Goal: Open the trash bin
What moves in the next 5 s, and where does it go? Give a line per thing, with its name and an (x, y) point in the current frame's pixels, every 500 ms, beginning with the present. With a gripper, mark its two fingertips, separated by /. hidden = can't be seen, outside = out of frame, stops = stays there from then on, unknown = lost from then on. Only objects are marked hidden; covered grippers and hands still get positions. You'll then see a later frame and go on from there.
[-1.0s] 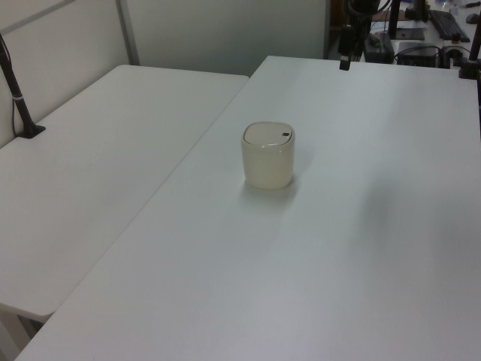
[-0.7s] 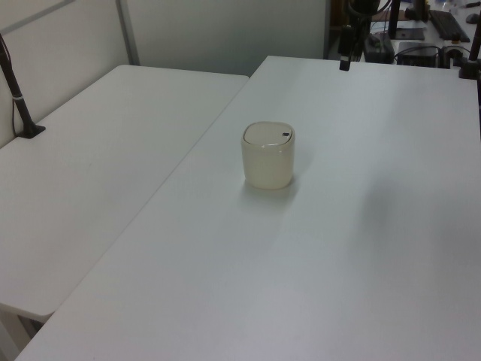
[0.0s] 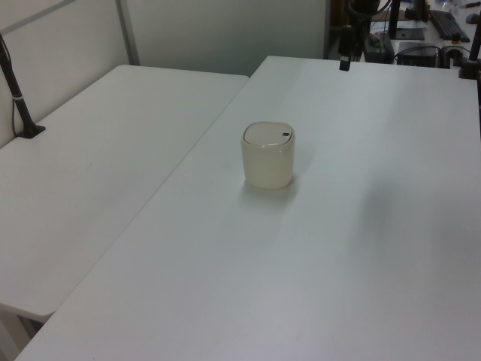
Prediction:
gripper: (356, 57)/(344, 70) (355, 59)/(345, 73) (333, 66)/(318, 78) (308, 84)/(293, 90) (281, 105)/(281, 105) (279, 126)/(279, 126) (280, 134)/(279, 134) (277, 119)/(276, 120) (293, 79)/(293, 79) (326, 62)/(310, 66) (345, 47)/(326, 58)

